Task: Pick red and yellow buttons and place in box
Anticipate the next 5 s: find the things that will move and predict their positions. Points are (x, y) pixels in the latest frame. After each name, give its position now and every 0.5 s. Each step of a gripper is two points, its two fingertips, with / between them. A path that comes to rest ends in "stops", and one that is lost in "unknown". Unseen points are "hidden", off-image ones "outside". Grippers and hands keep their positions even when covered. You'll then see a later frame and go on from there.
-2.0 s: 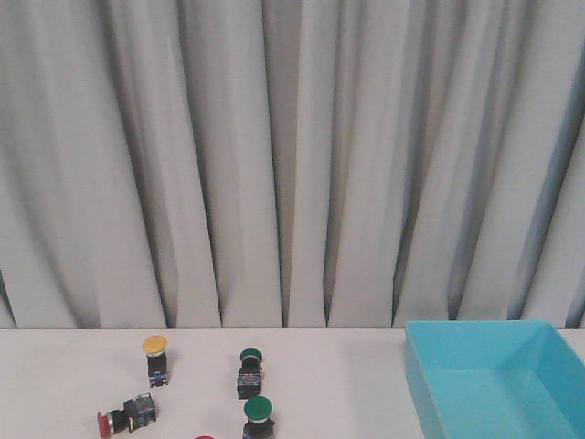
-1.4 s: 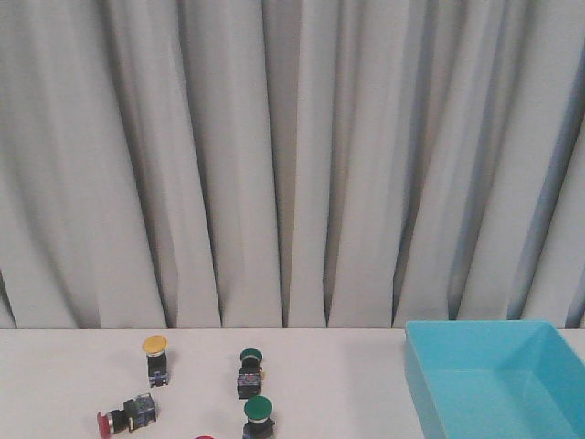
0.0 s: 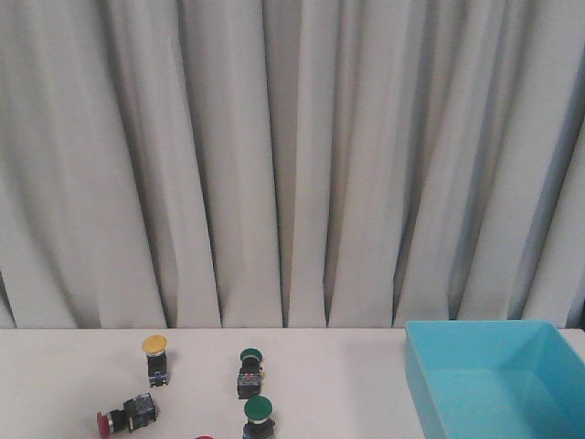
red push button: (205, 437) (205, 437) (205, 437) (205, 437) (205, 437) hidden hidden hidden (250, 361) (318, 329) (366, 309)
robot's left gripper: outside outside (130, 311)/(173, 322) (178, 401)/(216, 416) (190, 434)/outside (190, 437)/outside outside outside (196, 405)/(216, 417) (313, 296)/(334, 293) (337, 288)/(358, 281)
robot's right gripper: outside (547, 323)/outside (546, 364)/outside (546, 373)/outside (547, 382)/outside (548, 383)/outside (548, 387)/outside (548, 388)/outside (519, 386)/(572, 345) (399, 412)/(430, 345) (367, 369)/(403, 306)

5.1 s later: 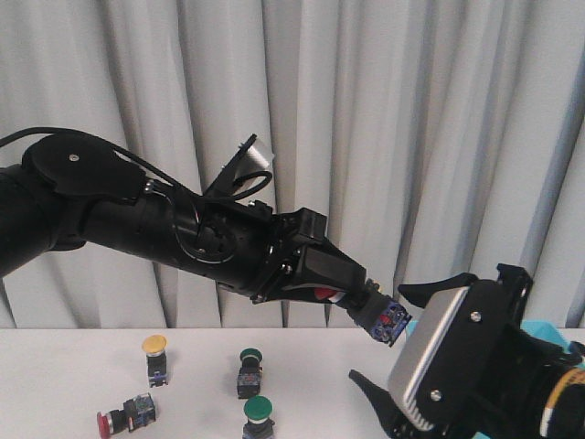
red push button: (367, 309) (375, 326) (377, 329) (407, 309) (437, 289) (468, 270) (523, 347) (485, 400) hidden hidden (459, 435)
robot's left gripper: (341, 290)/(362, 283) (354, 310)/(375, 304) (354, 318)/(375, 314) (358, 308)/(379, 305) (344, 268)/(380, 265) (233, 264)/(264, 285) (177, 274)/(204, 290) (174, 283)/(199, 298) (168, 295)/(193, 310) (157, 314)/(183, 328) (102, 376)/(131, 392)
robot's right gripper: (361, 369)/(396, 307) (352, 360)/(384, 306) (358, 350)/(378, 315) (359, 346)/(380, 312) (361, 362)/(381, 327) (448, 290)/(479, 277) (508, 374)/(537, 370) (476, 431)/(501, 429) outside (469, 361)/(506, 357) (453, 281)/(497, 264)

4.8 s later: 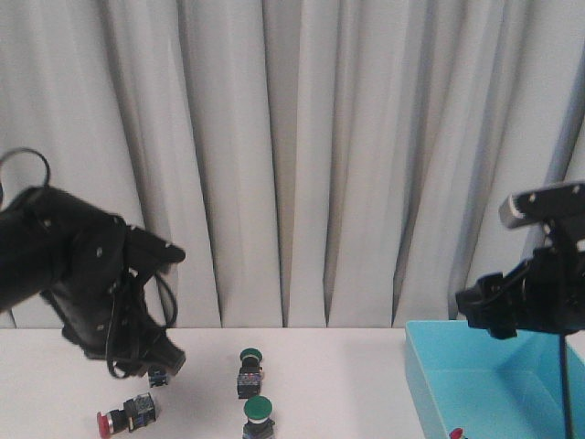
yellow push button: hidden hidden hidden hidden hidden hidden hidden hidden (198, 368) (250, 352) (293, 335)
robot's left gripper: (115, 351)/(142, 367) (102, 394)/(138, 413) (114, 436)/outside outside outside outside outside outside (153, 391)/(176, 394) (234, 307)/(251, 305) (267, 324)/(286, 325)
robot's right gripper: (464, 301)/(505, 291) (449, 298)/(493, 274) (450, 310)/(493, 285) (450, 312)/(493, 287) (450, 315)/(493, 289) (450, 315)/(493, 289) (450, 315)/(493, 290) (450, 316)/(493, 290) (449, 322)/(487, 286) (336, 366)/(356, 309) (308, 361)/(328, 300)

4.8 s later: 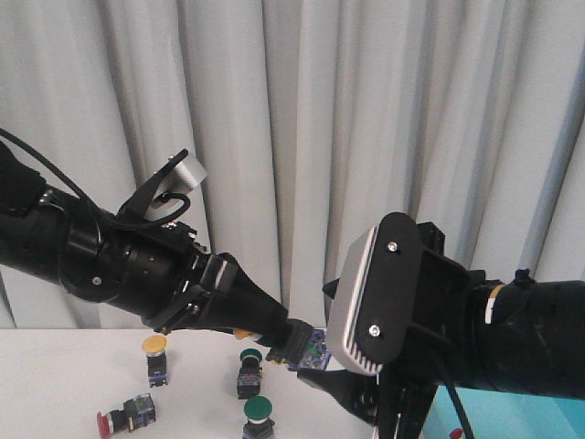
yellow push button: (287, 341) (301, 326) (307, 322) (308, 326) (308, 329) (307, 341) (441, 226) (474, 297) (508, 368) (534, 423) hidden
robot's left gripper: (259, 323)/(277, 323) (285, 310)/(303, 306) (289, 308)/(307, 300) (289, 308)/(307, 302) (289, 306)/(309, 302) (276, 261)/(304, 260) (151, 301)/(154, 302) (140, 310)/(140, 310) stops
robot's right gripper: (308, 366)/(327, 303) (309, 369)/(328, 307) (311, 362)/(327, 311) (313, 358)/(325, 318) (314, 366)/(325, 325) (316, 383)/(327, 341) (440, 261)/(467, 245) (557, 363)/outside (536, 434)/(561, 431) outside (549, 331)/(583, 329)

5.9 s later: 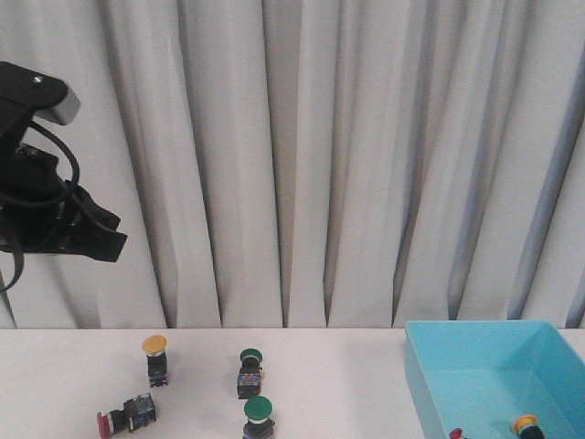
robot's left gripper: (109, 228)/(109, 228) (105, 226)/(105, 226) (34, 261)/(34, 261) outside stops

